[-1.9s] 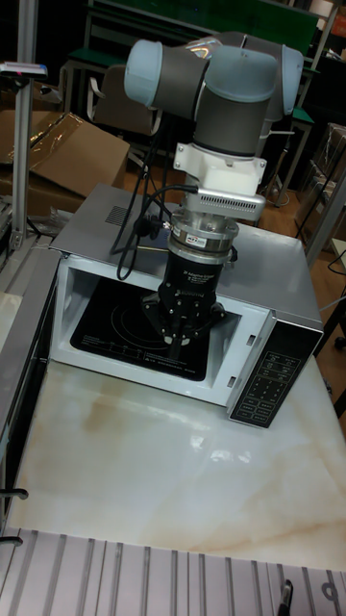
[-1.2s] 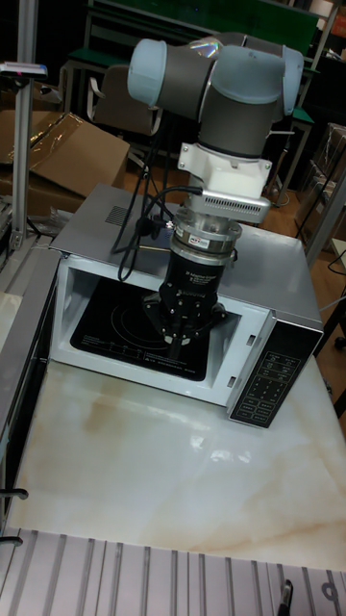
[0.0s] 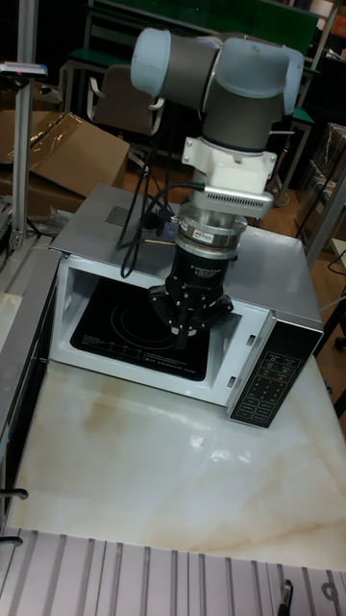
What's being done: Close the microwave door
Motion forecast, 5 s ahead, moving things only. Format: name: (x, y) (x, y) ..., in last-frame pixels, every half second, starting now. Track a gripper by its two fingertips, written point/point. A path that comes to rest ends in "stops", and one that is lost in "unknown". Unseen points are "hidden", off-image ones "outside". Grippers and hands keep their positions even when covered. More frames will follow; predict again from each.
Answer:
black two-finger gripper: (178, 349)/(183, 350) (192, 360)/(197, 361) (204, 363)/(209, 364) (212, 356)/(218, 357) (188, 347)/(193, 348) (170, 344)/(175, 345) (169, 348)/(174, 349) (168, 351)/(173, 352) (168, 353)/(173, 355) (169, 355)/(174, 357) (169, 357)/(174, 358)

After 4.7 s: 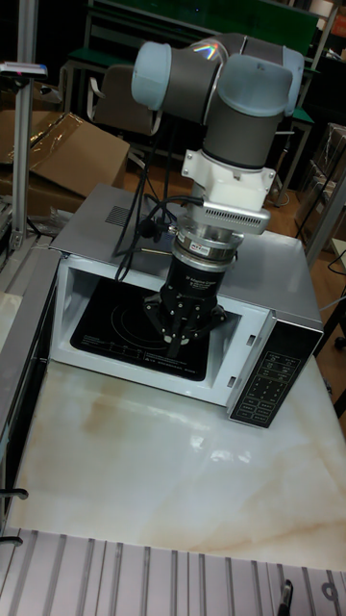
black two-finger gripper: (170, 356)/(175, 357) (168, 357)/(173, 358) (166, 357)/(171, 358) (164, 358)/(169, 360) (162, 360)/(167, 361) (161, 358)/(166, 359) (163, 360)/(168, 361) (164, 364)/(169, 365) (164, 368)/(169, 369) (160, 379)/(165, 380) (157, 388)/(162, 389)

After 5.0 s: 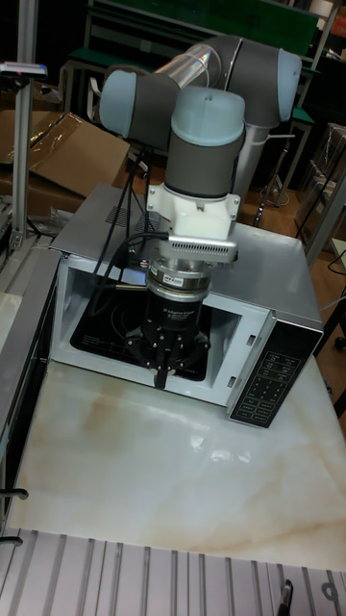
black two-finger gripper: (157, 388)/(162, 389) (148, 388)/(152, 389) (120, 396)/(125, 397) (103, 398)/(108, 399) (90, 402)/(95, 403) (97, 412)/(103, 413) (103, 412)/(109, 413) (106, 369)/(112, 370) (115, 374)/(121, 375) (123, 379)/(130, 380) (132, 350)/(138, 351)

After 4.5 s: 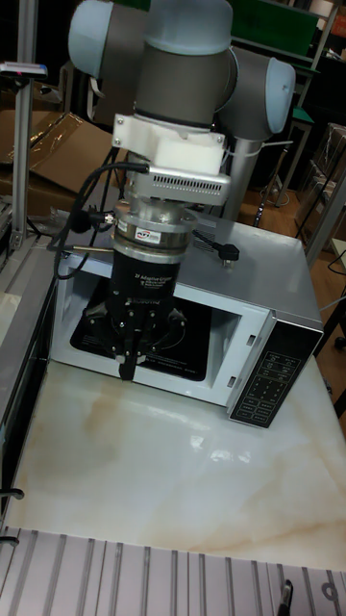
microwave door: (14, 395) (14, 395) (14, 395) (14, 395) (14, 395) (14, 395) (14, 395) (14, 395) (14, 395) (16, 397) (30, 405)
black two-finger gripper: (123, 379)/(130, 380) (132, 350)/(138, 351) (140, 320)/(147, 321) (126, 300)/(133, 301) (78, 293)/(85, 294) (30, 286)/(37, 287) (1, 291)/(7, 292) (0, 316)/(3, 317) (0, 335)/(0, 336) (0, 347)/(0, 349) (8, 357)/(11, 358)

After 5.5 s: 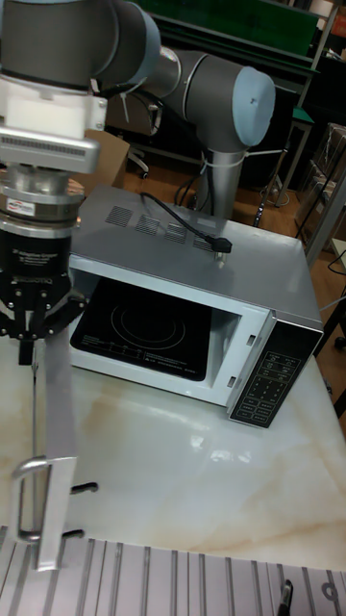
microwave door: (51, 417) (73, 412) (101, 405) (115, 390) (132, 371) (140, 361) (143, 355) (145, 349) (147, 344) (148, 341) (148, 341)
black two-finger gripper: (22, 364)/(29, 365) (52, 366)/(59, 367) (90, 370)/(97, 371) (115, 363)/(121, 364) (146, 356)/(152, 357) (162, 349)/(168, 350) (171, 341)/(177, 342) (180, 332)/(186, 334) (191, 326)/(196, 327) (200, 323)/(205, 324) (201, 323)/(206, 324)

